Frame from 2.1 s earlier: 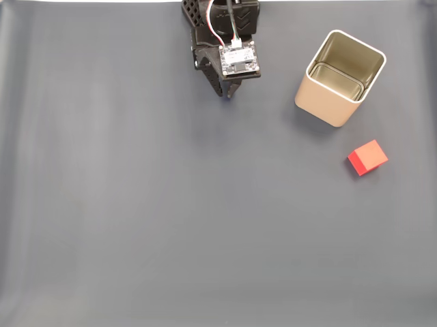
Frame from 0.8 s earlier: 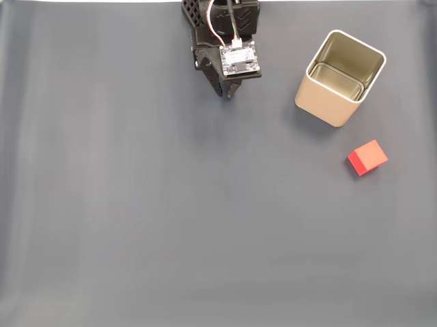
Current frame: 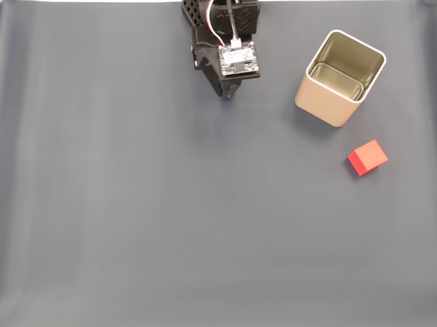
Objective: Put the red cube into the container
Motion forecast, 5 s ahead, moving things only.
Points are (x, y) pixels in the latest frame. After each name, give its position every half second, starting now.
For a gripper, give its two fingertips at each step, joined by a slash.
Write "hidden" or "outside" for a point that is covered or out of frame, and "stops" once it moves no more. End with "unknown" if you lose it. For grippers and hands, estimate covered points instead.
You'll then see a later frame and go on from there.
red cube: (367, 157) (367, 157) (367, 157) (367, 157) (367, 157) (367, 157) (367, 157) (367, 157) (365, 157) (367, 151) (390, 121)
gripper: (218, 86)/(218, 86) (218, 88)/(218, 88) (218, 88)/(218, 88) (235, 101)/(235, 101) (303, 122)/(313, 119) (348, 135)/(400, 117) (344, 150)/(392, 135) (353, 155)/(400, 139) (353, 157)/(386, 146) (349, 152)/(363, 147) (371, 124)/(386, 114)

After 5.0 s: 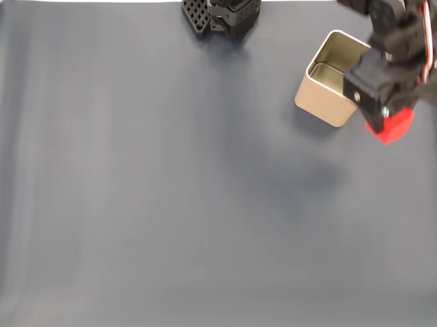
red cube: (390, 121) (362, 64) (351, 50) (351, 50) (343, 82) (339, 97) stops
gripper: (371, 124)/(386, 114) (348, 62)/(361, 50) (331, 55)/(344, 43) (335, 55)/(349, 43) (338, 55)/(374, 23) (338, 53)/(385, 12) (337, 57)/(361, 37) (252, 98)/(252, 98) (214, 101)/(214, 101) (215, 88)/(215, 88) (215, 83)/(215, 83)

